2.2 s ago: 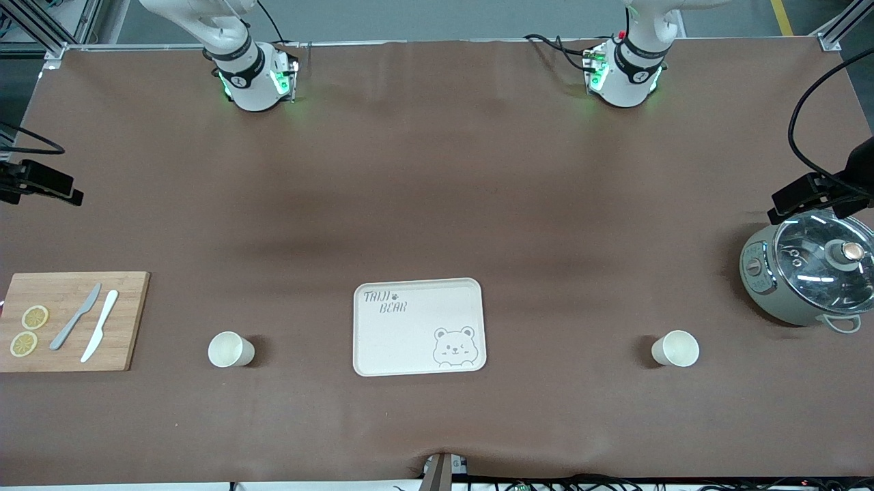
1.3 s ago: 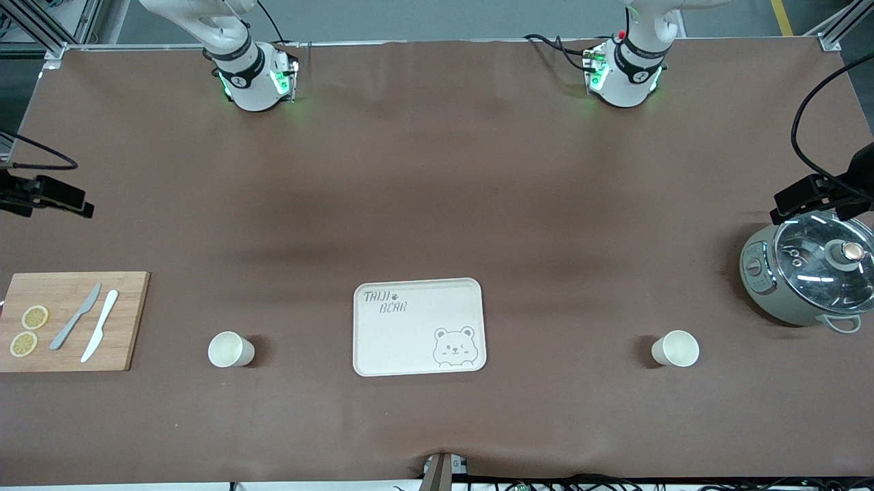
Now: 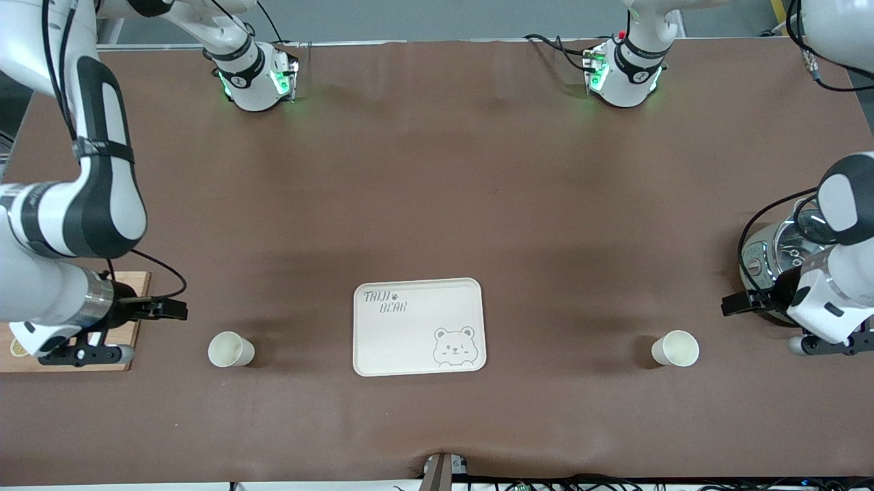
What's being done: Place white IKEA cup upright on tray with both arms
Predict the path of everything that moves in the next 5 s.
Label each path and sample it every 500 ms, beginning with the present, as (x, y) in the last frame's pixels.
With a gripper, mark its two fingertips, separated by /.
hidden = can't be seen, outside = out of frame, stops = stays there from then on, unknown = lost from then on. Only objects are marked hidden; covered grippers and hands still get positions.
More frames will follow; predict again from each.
white cup: (231, 351) (231, 351) (231, 351) (231, 351) (232, 351) (232, 352) (234, 351) (239, 350) (243, 349) (267, 344) (300, 336)
white cup: (675, 349) (675, 349) (675, 349) (675, 349) (675, 350) (677, 354) (665, 358) (638, 360) (610, 362) (578, 358) (543, 350)
robot's left gripper: (726, 311)/(773, 307) (710, 338)/(755, 335) (693, 348)/(734, 346) (678, 352)/(717, 350) (682, 352)/(704, 351) (693, 355)/(694, 355) (696, 361)/(698, 361) (673, 364)/(674, 364) (624, 361)/(625, 360) (588, 354)/(589, 354) (557, 348)/(558, 347)
robot's right gripper: (140, 317)/(185, 316) (163, 334)/(205, 332) (176, 341)/(216, 339) (187, 349)/(225, 348) (194, 353)/(231, 351) (200, 353)/(236, 350) (213, 353)/(231, 352) (222, 353)/(224, 353) (228, 353)/(229, 353) (245, 351)/(247, 351) (285, 338)/(287, 338)

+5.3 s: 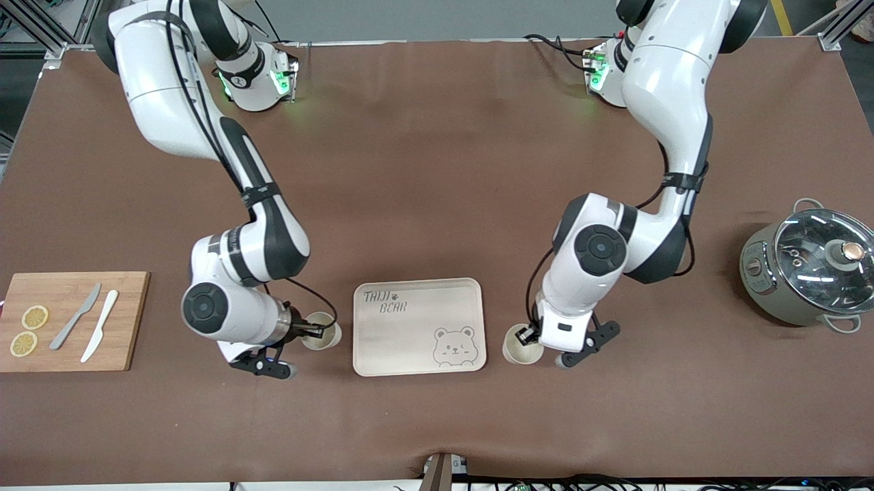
white cup: (320, 331) (349, 328) (366, 328) (371, 329) stops
white cup: (523, 345) (484, 328) (463, 317) stops
robot's left gripper: (533, 338)/(534, 338) (489, 319)/(490, 318) (473, 312)/(474, 311) (469, 309)/(471, 307) (462, 319)/(482, 307) (479, 336)/(513, 315) (538, 338)/(575, 317) (611, 324)/(653, 309) (671, 296)/(719, 288) (719, 253)/(773, 250) (748, 230)/(807, 226)
robot's right gripper: (312, 330)/(313, 330) (346, 321)/(348, 322) (357, 329)/(358, 329) (363, 329)/(364, 330) (366, 329)/(367, 329) (359, 327)/(373, 331) (344, 327)/(378, 337) (336, 315)/(373, 326) (307, 271)/(351, 280) (245, 238)/(291, 243) (124, 212)/(173, 214)

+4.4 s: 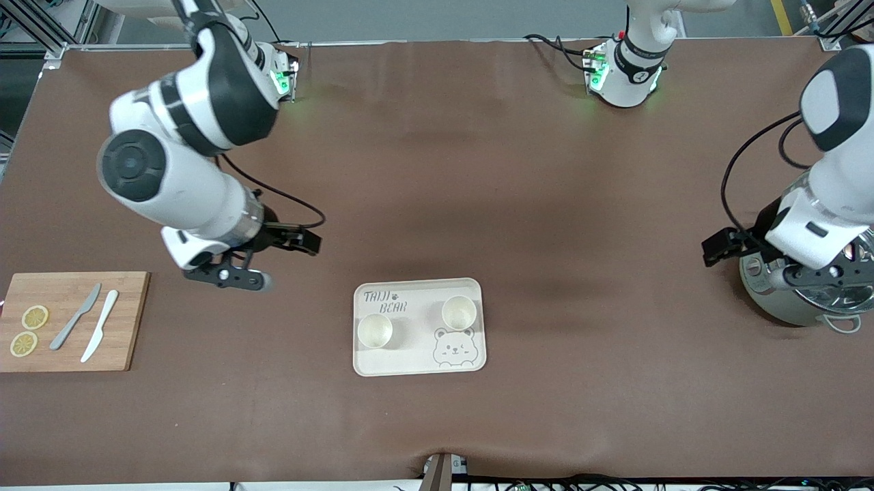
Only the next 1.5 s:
robot's left gripper: (709, 261)/(761, 258) (741, 235)/(798, 231) (766, 220)/(826, 215) (770, 220)/(831, 215)
robot's right gripper: (266, 242)/(311, 249) (160, 219)/(209, 221) (50, 204)/(100, 207) (57, 210)/(106, 213)

